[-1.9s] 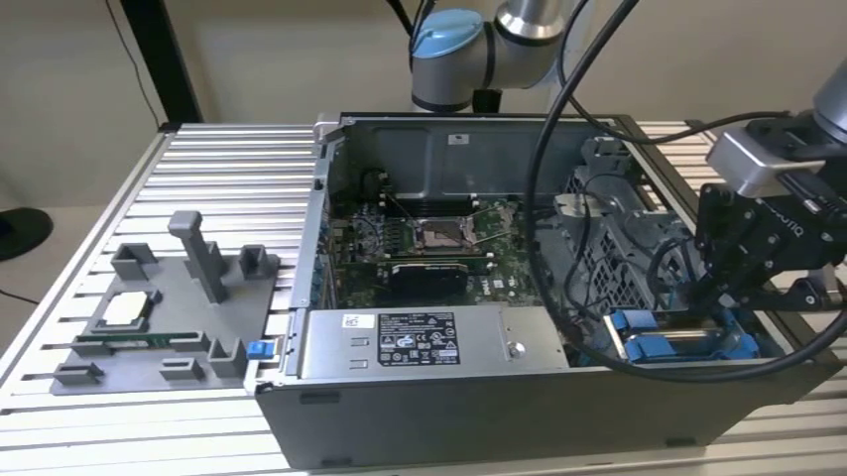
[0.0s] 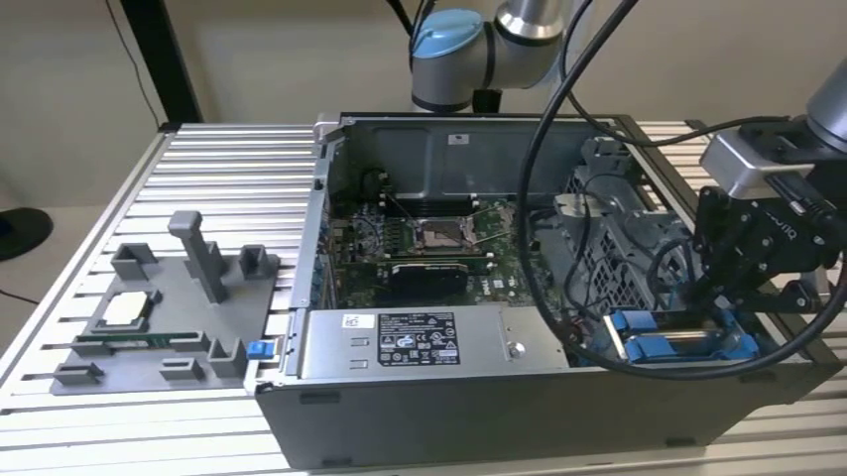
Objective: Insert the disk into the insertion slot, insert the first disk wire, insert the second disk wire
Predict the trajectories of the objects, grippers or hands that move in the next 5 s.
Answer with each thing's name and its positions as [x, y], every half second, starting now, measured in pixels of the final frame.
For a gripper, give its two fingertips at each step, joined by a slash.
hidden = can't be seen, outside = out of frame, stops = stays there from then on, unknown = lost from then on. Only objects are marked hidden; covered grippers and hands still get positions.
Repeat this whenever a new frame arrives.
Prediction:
gripper: [698, 305]/[698, 305] [696, 307]/[696, 307] [695, 308]/[695, 308] [694, 309]/[694, 309] [695, 309]/[695, 309] [695, 309]/[695, 309] [698, 305]/[698, 305] [704, 297]/[704, 297] [711, 288]/[711, 288] [718, 280]/[718, 280] [718, 280]/[718, 280]

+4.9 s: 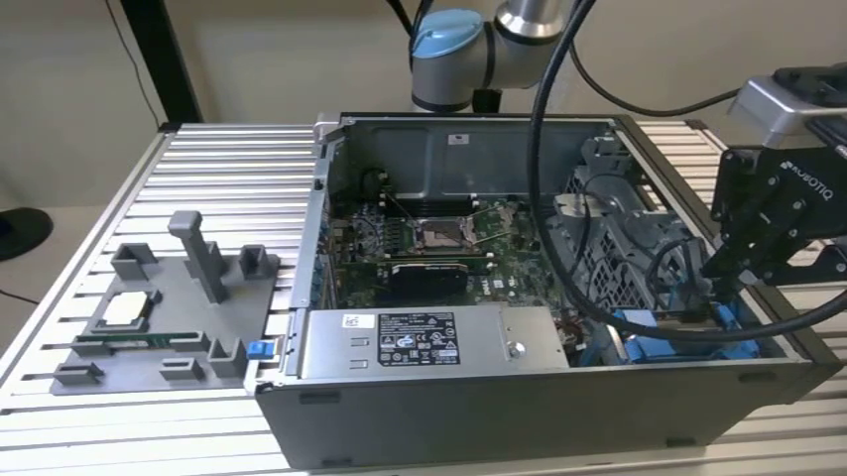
gripper: [718, 280]/[718, 280] [727, 279]/[727, 279] [742, 278]/[742, 278] [744, 278]/[744, 278] [744, 278]/[744, 278] [745, 278]/[745, 278] [742, 279]/[742, 279] stops

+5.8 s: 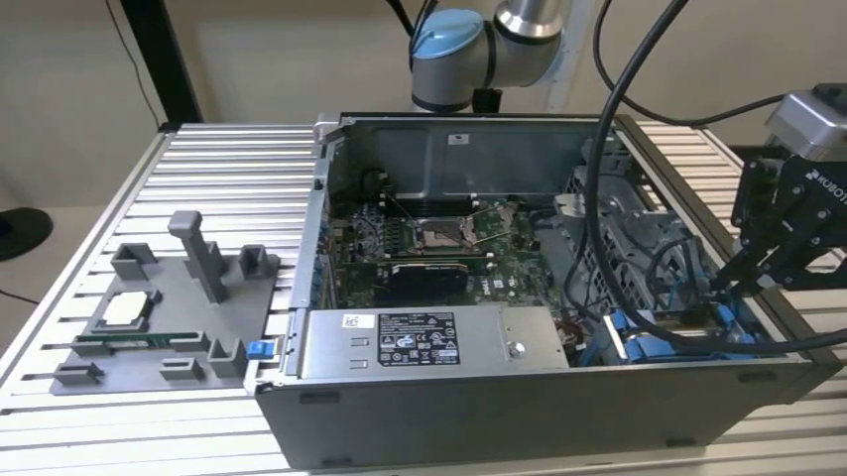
gripper: [733, 282]/[733, 282] [734, 275]/[734, 275] [734, 275]/[734, 275] [729, 262]/[746, 284] [716, 231]/[777, 308] [715, 232]/[775, 310] [713, 235]/[773, 312] stops

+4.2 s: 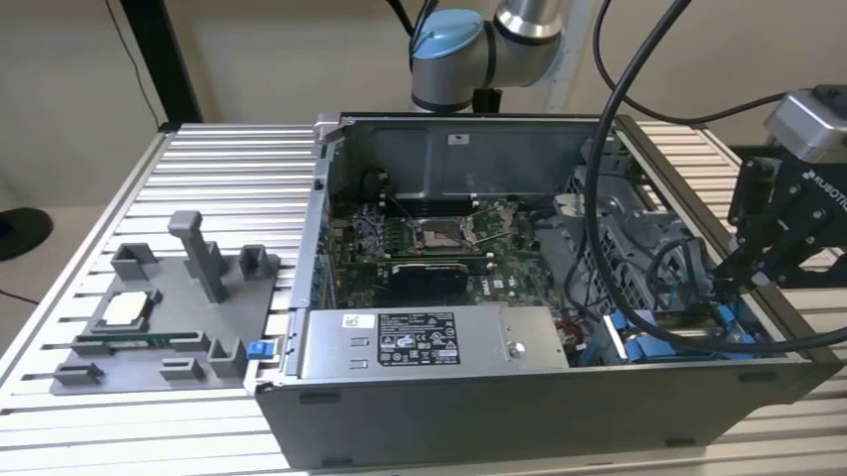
gripper: [711, 235]/[770, 313] [711, 236]/[770, 313] [715, 249]/[757, 304] [726, 281]/[726, 281] [726, 282]/[726, 282] [726, 281]/[726, 281] [729, 276]/[729, 276] [731, 271]/[731, 271] stops

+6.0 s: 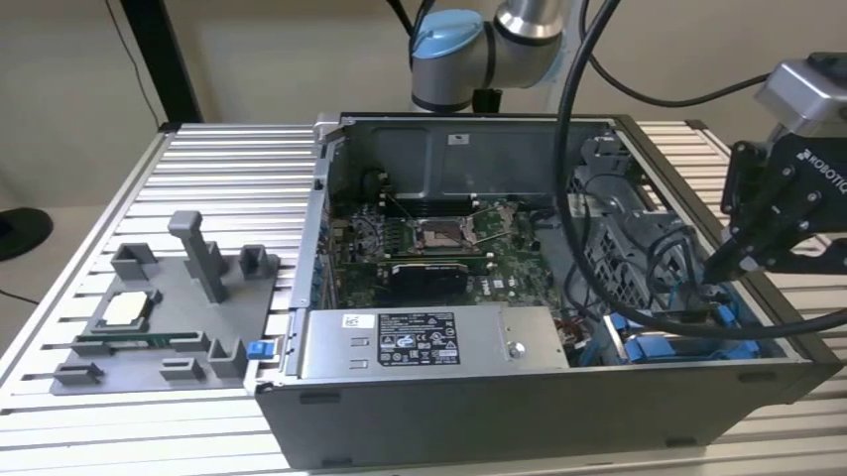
black disk cable with blue connector: [678, 247] [675, 248] [672, 249] [669, 250] [668, 252] [667, 253] [666, 255] stops
gripper: [719, 270]/[719, 270] [714, 271]/[714, 271] [708, 272]/[708, 272] [704, 273]/[704, 273] [701, 273]/[701, 273] [700, 273]/[700, 273] [698, 277]/[698, 277] [694, 281]/[694, 281] [692, 285]/[692, 285] stops

